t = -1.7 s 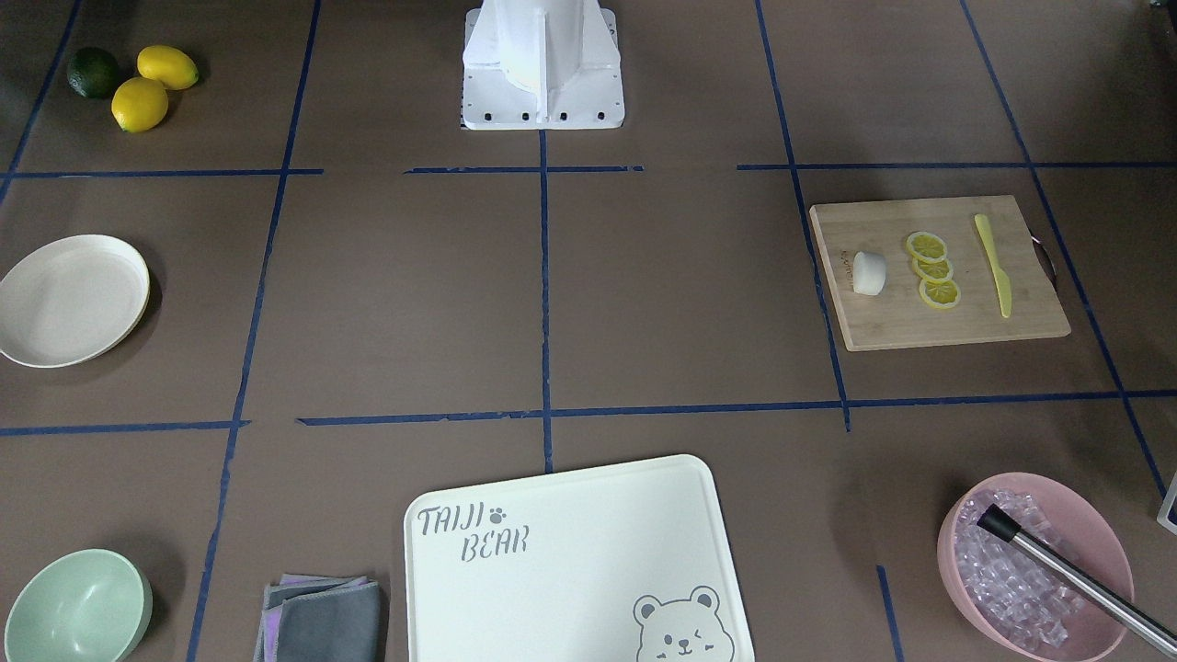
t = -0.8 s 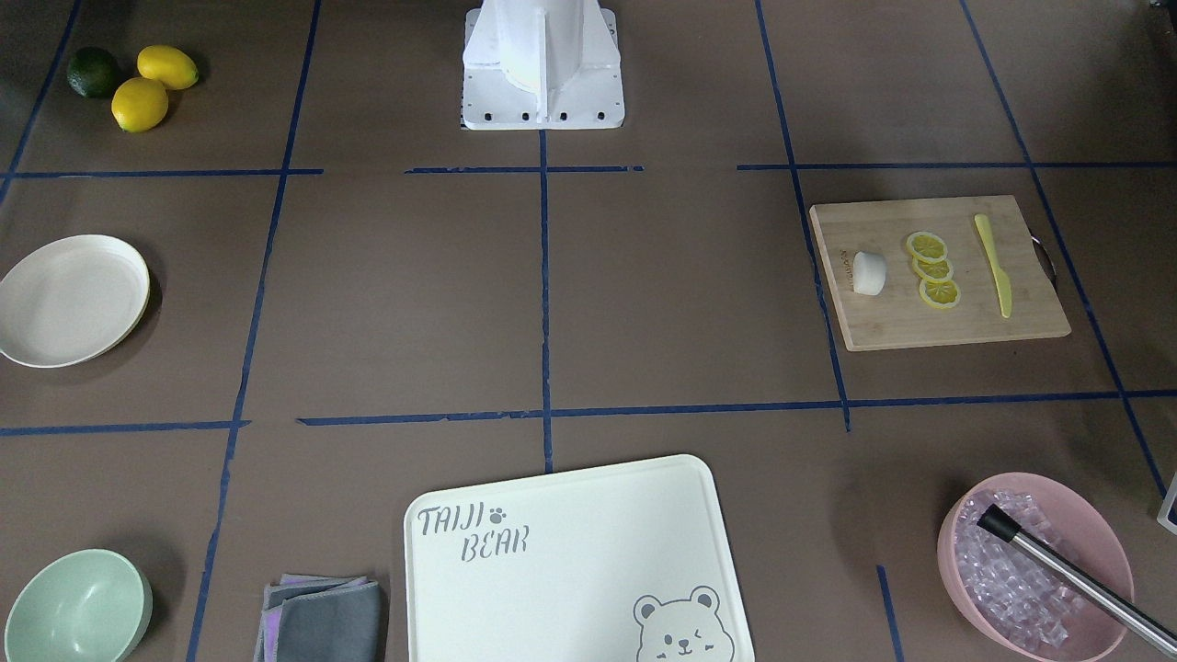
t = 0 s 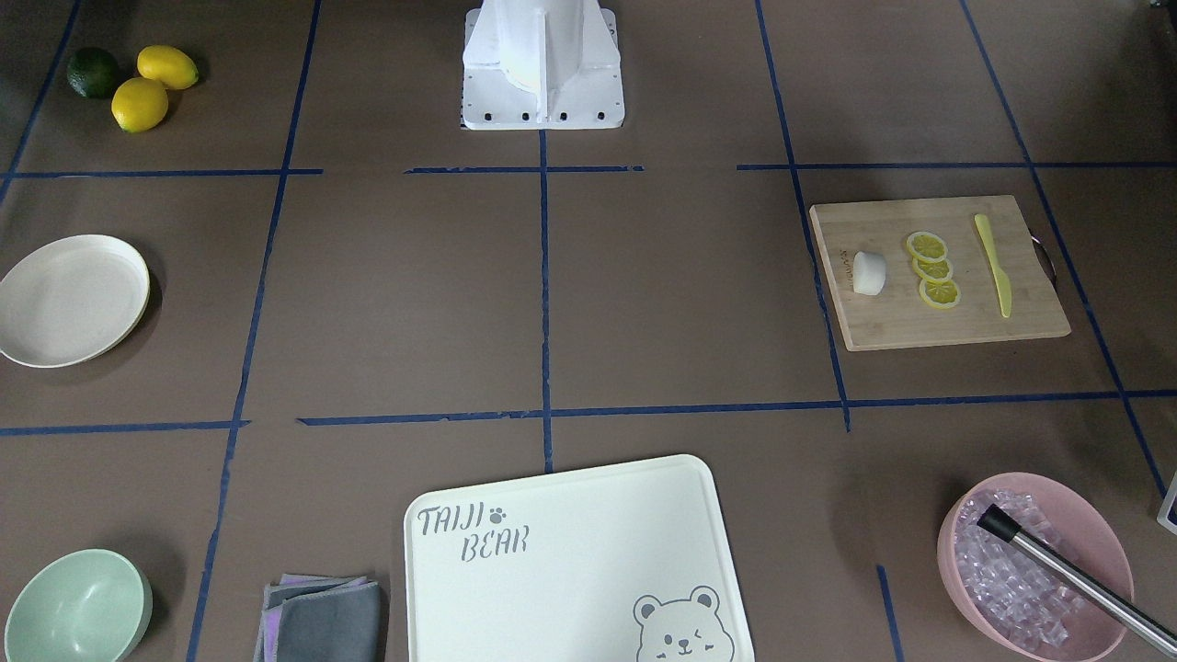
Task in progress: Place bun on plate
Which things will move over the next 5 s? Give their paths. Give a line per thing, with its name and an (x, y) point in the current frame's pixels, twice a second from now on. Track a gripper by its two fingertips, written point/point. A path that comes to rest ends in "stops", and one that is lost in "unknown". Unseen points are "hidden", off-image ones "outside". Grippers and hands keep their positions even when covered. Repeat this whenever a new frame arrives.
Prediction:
round white plate: (72, 300) (72, 300) (73, 300) (75, 300) (76, 300) (110, 297) (221, 290) (392, 284) (515, 289) (534, 300) (544, 305)
robot's right gripper: outside outside (3, 298)/outside (30, 302)/outside (34, 302)/(5, 302) (40, 296)/(37, 296) (140, 292)/(137, 293) (331, 284)/(329, 285) (447, 283)/(444, 284) (471, 295)/(468, 295) (484, 296)/(460, 296)

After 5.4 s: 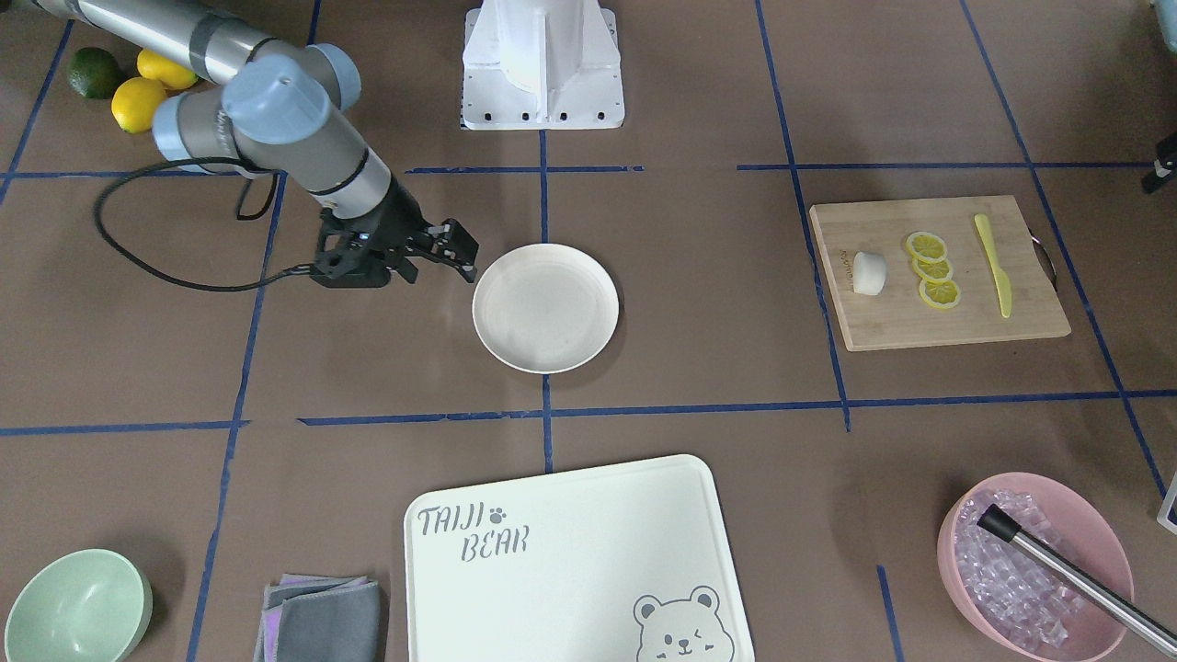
small white bun: (868, 272) (868, 272) (868, 272) (868, 272) (868, 272) (868, 272) (856, 271) (832, 268) (719, 256) (582, 245) (559, 279)
robot's left gripper: outside/(1142, 194) (1079, 240)/(1013, 225) (931, 262)/(869, 250) (909, 266)/(848, 254) (903, 270)/(844, 259) (896, 274)/(840, 263) (884, 276)/(849, 270) (855, 272)/(841, 269) (727, 250)/(712, 246) (590, 242)/(575, 239) (567, 278)/(551, 276)
robot's right gripper: (443, 270)/(388, 270) (279, 258)/(221, 258) (168, 252)/(107, 258) (155, 249)/(94, 256) (154, 250)/(92, 257) (153, 253)/(91, 259) (153, 253)/(91, 259) (153, 254)/(91, 259) (152, 252)/(90, 258) stops

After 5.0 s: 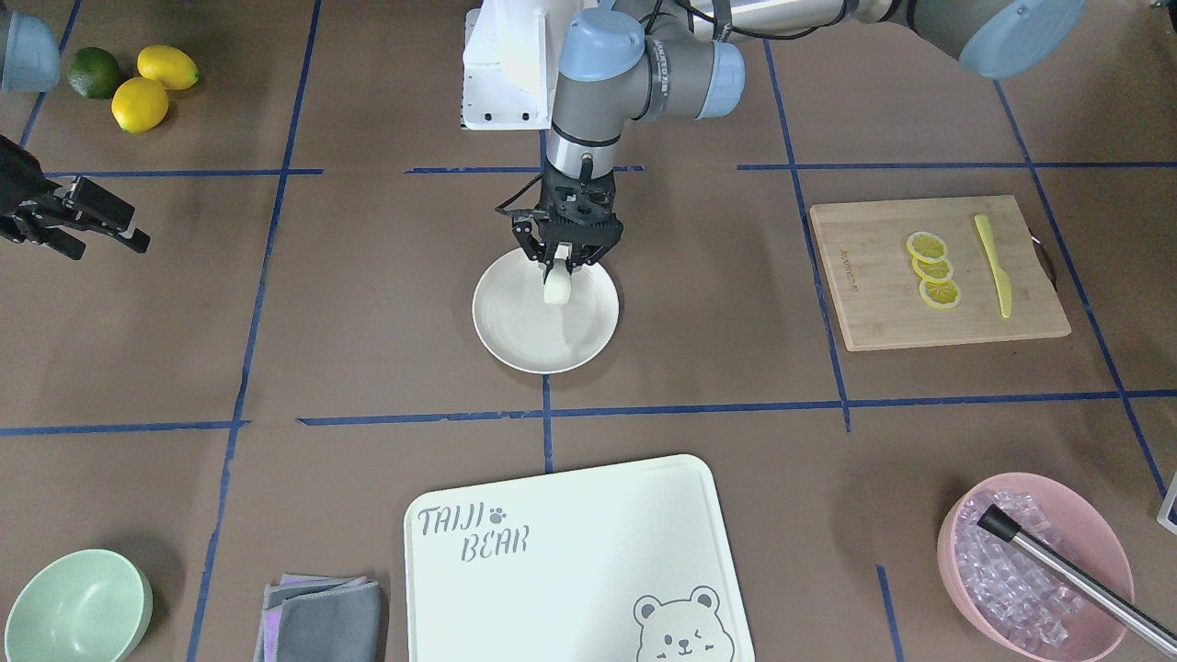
small white bun: (557, 281) (551, 289) (545, 297) stops
robot's left gripper: (567, 280)/(551, 278) (554, 300)/(538, 299) (554, 303)/(535, 302) (558, 300)/(531, 299) (564, 300)/(524, 299) (574, 285)/(511, 280) (709, 262)/(641, 248) (976, 269)/(900, 247) outside/(1132, 228) outside outside
robot's right gripper: (145, 247)/(84, 253) (143, 245)/(82, 252) (144, 246)/(83, 253) (144, 248)/(83, 254) (144, 249)/(83, 255) (141, 248)/(81, 255) (79, 255)/(14, 263) outside outside outside outside

